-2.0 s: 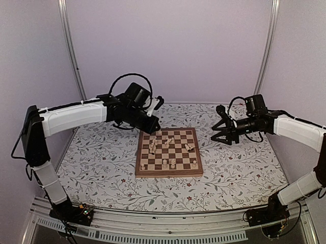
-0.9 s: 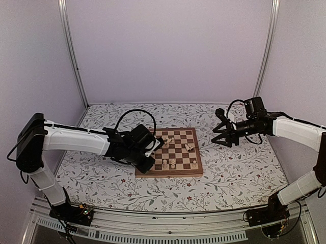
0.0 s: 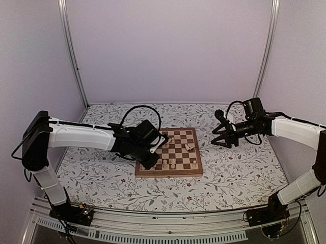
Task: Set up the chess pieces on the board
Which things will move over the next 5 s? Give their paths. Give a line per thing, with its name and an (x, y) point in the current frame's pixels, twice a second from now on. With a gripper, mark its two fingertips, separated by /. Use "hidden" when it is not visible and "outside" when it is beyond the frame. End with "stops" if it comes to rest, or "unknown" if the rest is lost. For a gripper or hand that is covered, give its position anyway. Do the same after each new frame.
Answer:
light wooden pawn: (170, 140) (170, 140) (170, 140) (170, 140) (170, 140) (170, 140) (170, 140) (170, 140) (172, 141) (177, 141) (183, 144)
light wooden pawn: (173, 140) (173, 140) (173, 140) (173, 140) (173, 140) (173, 140) hidden hidden hidden hidden (181, 140)
light wooden pawn: (169, 141) (169, 141) (169, 141) (169, 141) (169, 141) (169, 141) (169, 141) (169, 141) (172, 141) (176, 141) (177, 140)
robot's left gripper: (154, 161)/(155, 162) (152, 163)/(154, 165) (150, 165)/(152, 166) (147, 164)/(152, 168) (155, 141)/(161, 145) (146, 138)/(153, 141) (145, 141)/(153, 144) (146, 142)/(154, 145) (154, 140)/(161, 142) (163, 140)/(170, 141) (160, 135)/(167, 136)
robot's right gripper: (212, 142)/(213, 133) (212, 142)/(213, 133) (212, 143)/(213, 133) (212, 143)/(213, 133) (201, 134)/(203, 126) (180, 135)/(182, 129) (172, 140)/(175, 135) (173, 140)/(174, 138) (177, 143)/(177, 142) (177, 140)/(177, 139) (186, 145)/(186, 144)

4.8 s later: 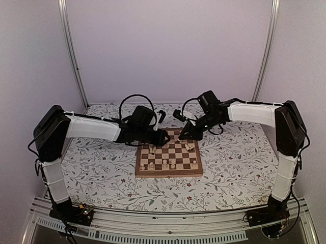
light wooden pawn: (179, 140) (188, 152) (189, 156) (191, 157) stops
robot's left gripper: (163, 138)/(169, 139) (156, 126)/(163, 128) (154, 130)/(161, 132) (154, 130)/(161, 132) (154, 130)/(161, 132) (155, 131)/(162, 132) (162, 132)/(169, 134) (163, 139)/(168, 141) (163, 139)/(169, 142) (163, 141)/(167, 143) (174, 148)/(176, 149)
robot's right gripper: (180, 138)/(180, 137) (188, 154)/(188, 152) (190, 154)/(190, 152) (193, 156)/(193, 154) (193, 158)/(193, 156) (194, 158)/(195, 155) (199, 145)/(200, 140) (206, 144)/(208, 139) stops

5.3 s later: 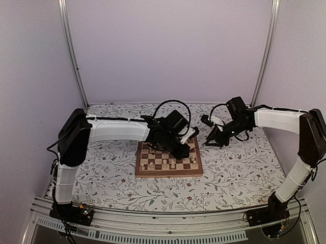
light wooden pawn: (191, 148) (191, 148) hidden (191, 148) (191, 148) (190, 148) (189, 143) (186, 136) (185, 135) hidden hidden
robot's left gripper: (185, 154)/(187, 155) (188, 153)/(190, 155) (186, 155)/(190, 158) (183, 137)/(189, 142) (166, 129)/(173, 132) (161, 128)/(169, 130) (157, 128)/(165, 130) (167, 133)/(173, 134) (180, 134)/(184, 133) (186, 137)/(187, 136) (183, 134)/(184, 134)
robot's right gripper: (206, 144)/(208, 139) (206, 144)/(208, 139) (206, 144)/(208, 139) (202, 141)/(204, 136) (192, 146)/(194, 142) (191, 148)/(193, 145) (192, 147)/(193, 145) (188, 139)/(189, 137) (188, 138)/(188, 136) (188, 139)/(188, 137) (195, 138)/(196, 132)

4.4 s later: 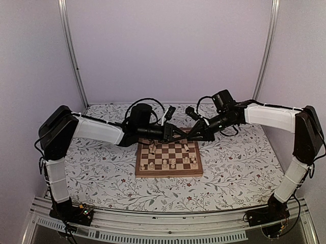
light wooden knight: (186, 148) (186, 148) (186, 148) (186, 148) (186, 148) (186, 148) (186, 148) (186, 148) (187, 147) (187, 144) (185, 139)
robot's left gripper: (185, 137)/(187, 136) (185, 136)/(185, 135) (179, 140)/(180, 141) (178, 154)/(180, 155) (178, 157)/(179, 158) (178, 155)/(182, 158) (172, 133)/(177, 136) (154, 125)/(160, 126) (155, 124)/(161, 125) (155, 125)/(160, 126) (157, 127)/(163, 127)
robot's right gripper: (188, 139)/(188, 137) (191, 141)/(192, 134) (207, 131)/(209, 125) (207, 133)/(209, 127) (207, 134)/(209, 128) (207, 135)/(209, 129) (198, 142)/(201, 137) (186, 147)/(190, 141) (186, 150)/(190, 145) (188, 149)/(190, 146) (189, 147)/(190, 145)

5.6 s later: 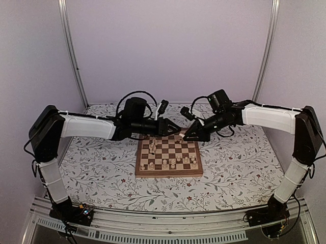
light wooden knight: (182, 135) (182, 136) (183, 137) (188, 142) (190, 154) (187, 163) stops
robot's left gripper: (176, 131)/(181, 130) (182, 136)/(185, 135) (183, 136)/(185, 135) (187, 135)/(189, 136) (188, 157)/(190, 159) (188, 160)/(190, 162) (187, 163)/(190, 166) (188, 157)/(192, 162) (173, 128)/(179, 132) (175, 138)/(180, 142) (173, 138)/(177, 142)
robot's right gripper: (184, 139)/(185, 137) (184, 139)/(185, 137) (185, 141)/(186, 136) (209, 122)/(211, 117) (209, 125)/(212, 120) (210, 126)/(212, 120) (209, 127)/(212, 121) (210, 127)/(212, 121) (210, 127)/(212, 121) (209, 128)/(212, 123) (209, 130)/(212, 124)

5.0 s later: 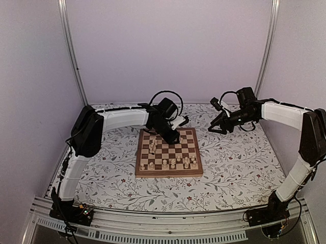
light wooden pawn: hidden hidden hidden (180, 138) (181, 135) (180, 135) (175, 150) stops
robot's left gripper: (173, 138)/(177, 142) (176, 139)/(178, 141) (174, 143)/(175, 144) (177, 139)/(177, 139) (177, 135)/(178, 135) (177, 134)/(178, 134) (177, 136)/(178, 135) (175, 136)/(176, 136) (177, 140)/(177, 140) (177, 143)/(179, 143) (176, 123)/(179, 127)
robot's right gripper: (209, 130)/(212, 124) (208, 131)/(211, 126) (208, 133)/(210, 128) (194, 141)/(195, 134) (186, 137)/(189, 128) (182, 142)/(185, 130) (180, 142)/(183, 131) (180, 145)/(181, 134) (179, 145)/(179, 136) (179, 145)/(179, 141) (183, 135)/(183, 133)

